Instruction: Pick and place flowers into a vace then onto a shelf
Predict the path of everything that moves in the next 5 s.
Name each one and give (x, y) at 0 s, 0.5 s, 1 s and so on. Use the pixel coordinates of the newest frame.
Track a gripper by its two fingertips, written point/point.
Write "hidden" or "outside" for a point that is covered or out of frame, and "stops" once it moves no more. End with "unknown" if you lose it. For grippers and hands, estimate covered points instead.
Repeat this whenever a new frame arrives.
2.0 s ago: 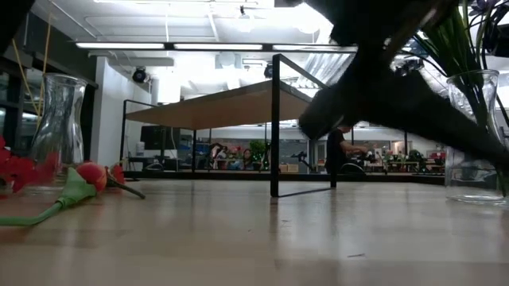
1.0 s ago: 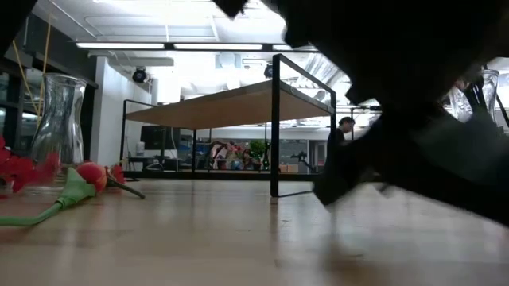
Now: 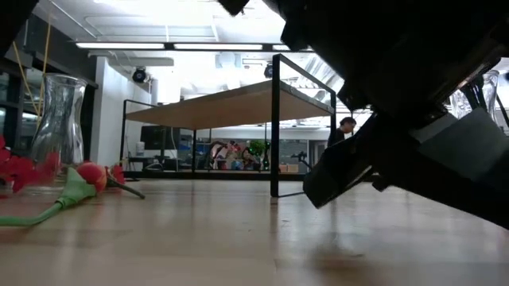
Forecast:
robot's left gripper: outside outside (382, 46)/(431, 8) outside outside outside outside outside outside stops

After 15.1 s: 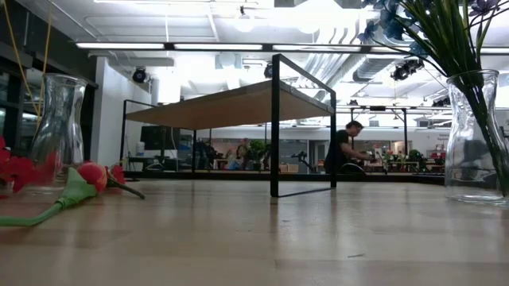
clear glass vase with flowers: (477, 137) (477, 137) (477, 137) (477, 137) (477, 137) (477, 137) (483, 136) (493, 136) stops
dark flower with green stem: hidden hidden hidden hidden (503, 13) (503, 18) (503, 26) (501, 36) (501, 42) (501, 47) (501, 52)

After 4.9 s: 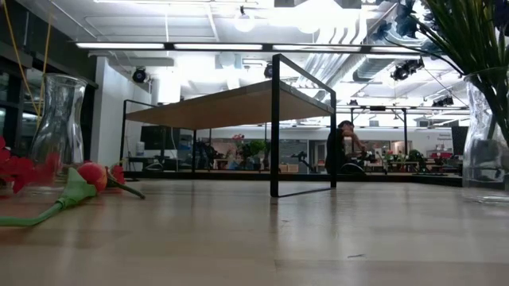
dark flower with green stem: (501, 52) (501, 54) (501, 57) (501, 62) stops

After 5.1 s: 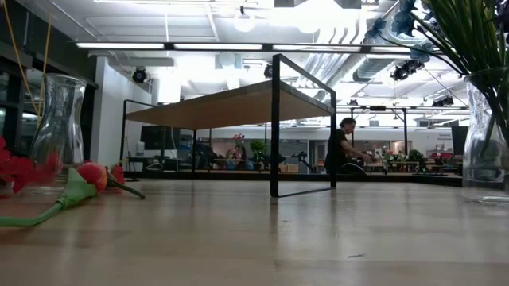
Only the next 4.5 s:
red tulip with green stem: (60, 197) (60, 197) (60, 197) (61, 198) (67, 202) (70, 205) stops
red blossom sprig: (14, 168) (14, 168) (14, 168) (15, 167) (17, 161) (19, 157) hidden hidden hidden hidden

